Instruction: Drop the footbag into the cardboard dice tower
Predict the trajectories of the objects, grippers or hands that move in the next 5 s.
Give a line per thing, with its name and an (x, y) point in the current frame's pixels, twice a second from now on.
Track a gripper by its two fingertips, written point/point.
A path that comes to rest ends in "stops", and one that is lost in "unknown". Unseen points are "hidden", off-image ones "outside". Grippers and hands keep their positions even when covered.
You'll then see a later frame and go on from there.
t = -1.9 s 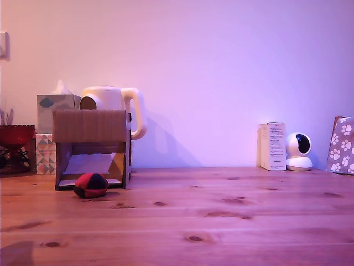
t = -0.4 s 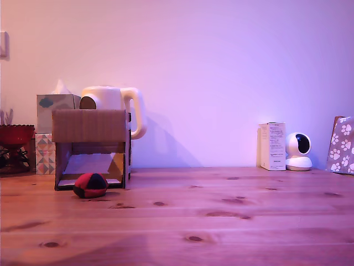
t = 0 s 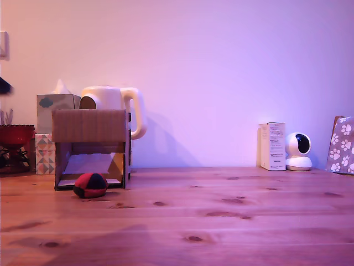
red and black footbag: (91, 186) (91, 186) (91, 186) (91, 186) (91, 186) (91, 174) (89, 117) (87, 59) (96, 51) (99, 81) (98, 124)
gripper: (6, 83)/(6, 83) (48, 128)/(48, 128) (69, 145)/(69, 145) (76, 166)/(96, 161) (83, 180)/(112, 177) (85, 191)/(98, 190) (89, 151)/(94, 150) (82, 62)/(87, 61) (95, 44)/(100, 42) (100, 91)/(105, 90) (97, 100)/(101, 99)

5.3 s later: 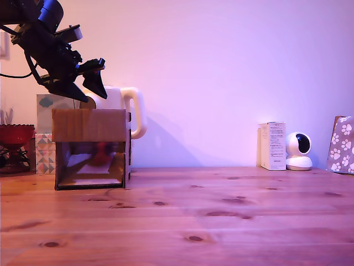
red and black footbag: (101, 154) (85, 185) (85, 185) (85, 185) (85, 185) (85, 185) (85, 185) (85, 185) (85, 185) (83, 180) (78, 166)
gripper: (90, 102)/(108, 98) (86, 107)/(94, 105) (90, 84)/(90, 84) (81, 83)/(81, 83) (53, 131)/(54, 131) (52, 139)/(52, 139) (58, 163)/(58, 163) (51, 170)/(79, 163) (60, 167)/(92, 162) (76, 175)/(105, 170) (80, 192)/(101, 188)

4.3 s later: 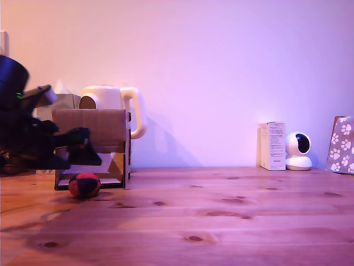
red and black footbag: (85, 185) (80, 172) (76, 158) (71, 145) (78, 97) (87, 69) (97, 73) (100, 91) (96, 121) (91, 159) (88, 182)
gripper: (71, 167)/(101, 162) (76, 192)/(105, 187) (85, 190)/(93, 189) (75, 151)/(82, 149) (79, 102)/(85, 100) (88, 55)/(94, 53) (103, 80)/(108, 78) (103, 102)/(108, 101) (92, 107)/(114, 103) (94, 89)/(100, 87) (101, 87)/(101, 87)

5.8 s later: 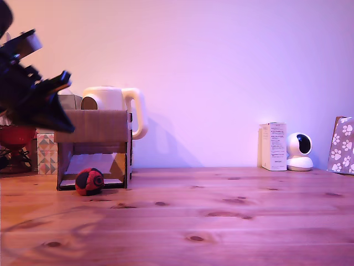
red and black footbag: (88, 182) (88, 182) (88, 182) (88, 182) (88, 182) (88, 182) (88, 182) (89, 181) (87, 161) (81, 110) (87, 74)
gripper: (75, 129)/(75, 129) (63, 158)/(63, 158) (73, 131)/(73, 131) (76, 151)/(76, 151) (70, 159)/(89, 155) (70, 164)/(101, 157) (77, 173)/(108, 168) (85, 183)/(99, 180) (85, 180)/(92, 179) (83, 112)/(89, 109) (89, 75)/(94, 73)

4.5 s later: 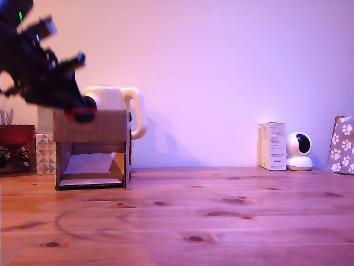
red and black footbag: (81, 110) (87, 74) (96, 85) (103, 96) (108, 143) (103, 179) (101, 185) stops
gripper: (83, 112)/(89, 109) (89, 75)/(94, 73) (97, 83)/(102, 82) (106, 91)/(111, 90) (101, 99)/(117, 97) (105, 97)/(112, 96) (108, 74)/(108, 74) (93, 95)/(93, 95) (74, 129)/(75, 129) (86, 149)/(86, 149) (74, 141)/(101, 132)

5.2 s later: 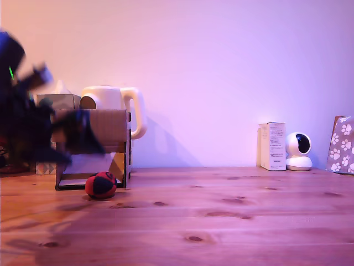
red and black footbag: (101, 185) (101, 185) (101, 185) (100, 186) (100, 142) (96, 69) (102, 60) (104, 77) (105, 103) (105, 140) (106, 176)
gripper: (74, 160)/(105, 150) (89, 165)/(120, 158) (98, 178)/(119, 174) (106, 181)/(110, 181) (107, 133)/(108, 133) (102, 66)/(104, 66) (102, 44)/(104, 44) (114, 66)/(115, 66) (110, 90)/(111, 90) (103, 89)/(120, 87) (104, 86)/(113, 85)

